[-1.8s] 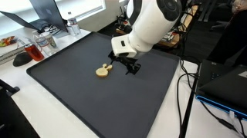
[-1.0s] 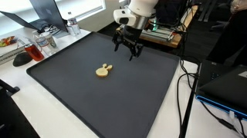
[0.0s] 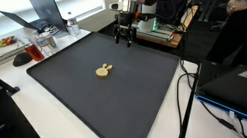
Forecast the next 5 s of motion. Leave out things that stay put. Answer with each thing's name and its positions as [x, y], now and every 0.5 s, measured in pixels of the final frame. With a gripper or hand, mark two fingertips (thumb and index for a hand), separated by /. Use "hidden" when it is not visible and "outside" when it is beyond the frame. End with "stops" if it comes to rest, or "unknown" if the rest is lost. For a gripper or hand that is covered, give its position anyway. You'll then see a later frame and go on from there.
operator's hand: outside outside outside [232, 8]/[225, 15] [235, 8]/[225, 19] [239, 8]/[225, 23] outside outside outside outside outside
gripper: [118, 44]/[128, 47] [117, 44]/[128, 47] [114, 41]/[123, 44] [105, 30]/[111, 30] [95, 24]/[101, 22] [87, 30]/[94, 29] [76, 38]/[85, 39] [72, 45]/[86, 43] [75, 54]/[90, 49] [76, 63]/[93, 57] [83, 68]/[101, 64]

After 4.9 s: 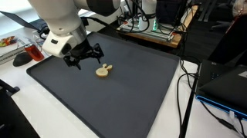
gripper: [81, 67]/[98, 62] [84, 70]/[103, 71] [83, 68]/[99, 75] [87, 69]/[102, 75] [89, 71]/[103, 75] [94, 74]/[108, 74] [95, 74]/[110, 73] [96, 74]/[110, 72] [96, 74]/[110, 71] [96, 74]/[110, 70] [96, 76]/[110, 72]

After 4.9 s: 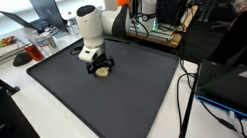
gripper: [96, 76]/[110, 72] [97, 77]/[109, 73] [100, 76]/[105, 74] [102, 75]/[103, 74] [101, 75]/[103, 74] [101, 75]/[103, 74] [99, 75]/[105, 73] [94, 72]/[108, 70] [96, 67]/[112, 67] [97, 65]/[113, 66] [96, 71]/[113, 72]

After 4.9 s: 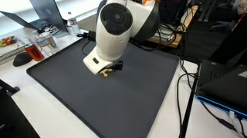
gripper: [97, 69]/[113, 70] [95, 74]/[112, 76] [96, 72]/[112, 79] [101, 66]/[116, 76] [109, 56]/[123, 66] [109, 47]/[123, 55] [107, 38]/[118, 43] [106, 34]/[118, 36] [95, 25]/[105, 23] [87, 28]/[98, 25] [79, 39]/[91, 38]

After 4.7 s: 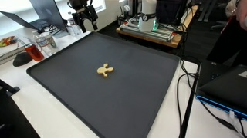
gripper: [85, 32]/[96, 30] [76, 41]/[88, 40] [72, 48]/[86, 46] [74, 56]/[91, 54] [79, 64]/[97, 63] [85, 66]/[103, 69] [89, 66]/[105, 73] [93, 63]/[106, 72] [95, 59]/[107, 66] [96, 58]/[106, 65] [98, 60]/[108, 65]

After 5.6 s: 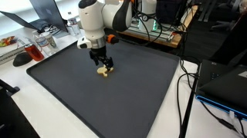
pale yellow dough: [105, 70] [105, 70] [105, 70] [105, 71] [104, 71] [104, 71] [104, 71] [105, 71] [109, 71] stops
gripper: [98, 65]/[109, 70] [97, 68]/[108, 73] [97, 68]/[108, 73] [100, 70]/[107, 74] [102, 72]/[104, 73] [102, 72]/[104, 72] [102, 72]/[104, 72] [102, 72]/[105, 73] [99, 68]/[108, 71] [97, 61]/[110, 65] [102, 60]/[116, 64]

